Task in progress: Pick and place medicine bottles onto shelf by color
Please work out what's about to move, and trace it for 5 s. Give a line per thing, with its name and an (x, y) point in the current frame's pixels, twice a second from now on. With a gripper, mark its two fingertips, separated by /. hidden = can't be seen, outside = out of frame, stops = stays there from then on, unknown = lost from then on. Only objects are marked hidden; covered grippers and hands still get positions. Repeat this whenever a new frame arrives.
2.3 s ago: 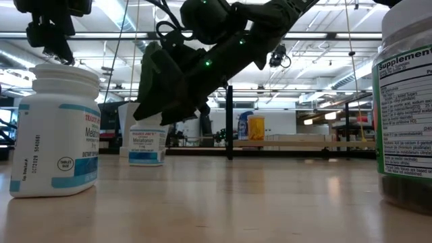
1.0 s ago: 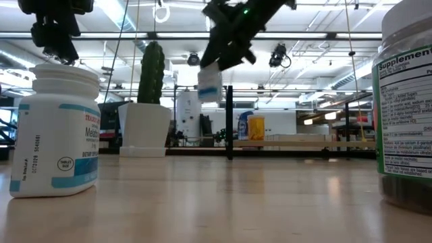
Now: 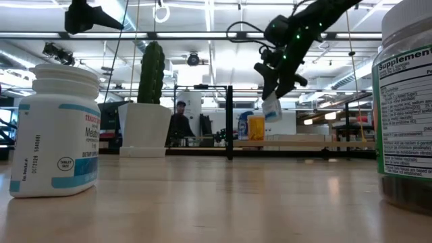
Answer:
white melatonin bottle: (271, 107) (278, 122) (280, 126) stops
robot's left gripper: (124, 28)/outside (123, 30)/outside (123, 31)/outside (123, 31)/(131, 0) (123, 31)/outside (123, 31)/outside (124, 30)/outside outside outside outside outside
robot's right gripper: (263, 98)/(272, 100) (270, 116)/(279, 117) (275, 119)/(286, 121) (274, 121)/(285, 123) (267, 109)/(282, 113) (278, 87)/(294, 92) (319, 70)/(335, 77) (367, 53)/(373, 60) outside outside outside

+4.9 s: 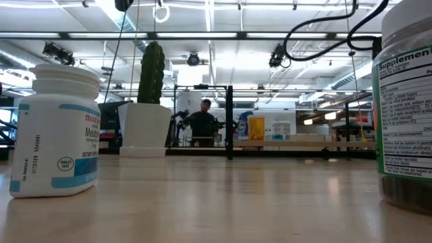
robot's right gripper: outside outside outside outside outside outside outside (321, 104)/(328, 107) (288, 103)/(296, 104) (287, 115)/(296, 116) (284, 115)/(293, 116)

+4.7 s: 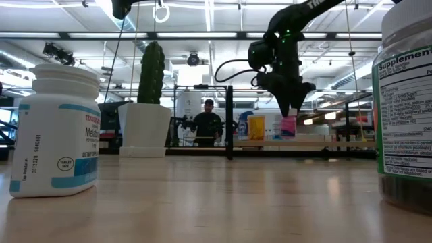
white melatonin bottle: (57, 132) (57, 132) (57, 132) (57, 132) (57, 132) (57, 132) (57, 132) (57, 132) (57, 132) (65, 132) (79, 133)
robot's left gripper: outside outside outside (163, 6)/outside (160, 6)/outside (119, 1)/outside outside outside (111, 34)/outside (106, 96)/(33, 85) (121, 103)/(65, 90)
robot's right gripper: (285, 116)/(294, 116) (283, 115)/(293, 116) (284, 115)/(297, 116) (293, 96)/(306, 99) (296, 46)/(310, 60) outside/(335, 12) outside outside outside outside outside

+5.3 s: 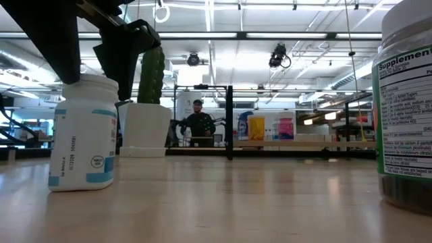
white melatonin bottle: (84, 134) (86, 134) (136, 128) (239, 81) (257, 73) (268, 107) (276, 124) (282, 131) (288, 138) stops
robot's left gripper: (121, 104)/(68, 90) (114, 109)/(75, 97) (148, 117)/(130, 110) (238, 69)/(237, 62) (255, 62)/(256, 58) (272, 93)/(274, 92) (280, 118)/(282, 118) (286, 128)/(289, 129) (287, 109)/(290, 109) (248, 69)/(248, 60) outside

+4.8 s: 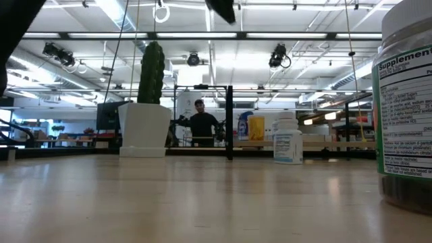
green-labelled supplement bottle: (416, 108) (416, 108) (416, 108) (414, 107) (415, 107) (418, 108) (412, 107) (402, 105) (382, 98) (347, 84) (312, 70)
robot's left gripper: (233, 25)/(231, 8) outside outside outside outside outside outside outside outside outside (186, 9)/(188, 0)
robot's right gripper: outside outside outside/(382, 20) outside/(397, 37) outside/(387, 34) outside/(393, 44) outside/(403, 77) outside/(397, 79) (352, 32)/(345, 49) (283, 13)/(294, 24) (281, 40)/(294, 42)

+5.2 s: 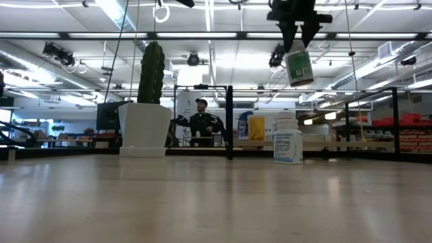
green-labelled supplement bottle: (298, 64) (297, 86) (313, 103) (314, 116) (313, 121) stops
robot's left gripper: (193, 6)/outside (200, 32)/(203, 23) (199, 27)/(203, 19) (203, 25)/(207, 17) (202, 26)/(207, 17) (202, 26)/(207, 17) (202, 26)/(207, 17) (203, 25)/(208, 16) (217, 16)/(220, 8) outside outside
robot's right gripper: (288, 51)/(301, 50) (287, 73)/(300, 73) (304, 90)/(318, 92) (305, 103)/(319, 104) (306, 109)/(320, 109) (305, 109)/(321, 110) (308, 100)/(325, 102) (293, 69)/(307, 80) (288, 70)/(299, 85) (283, 95)/(298, 102) (278, 118)/(295, 120)

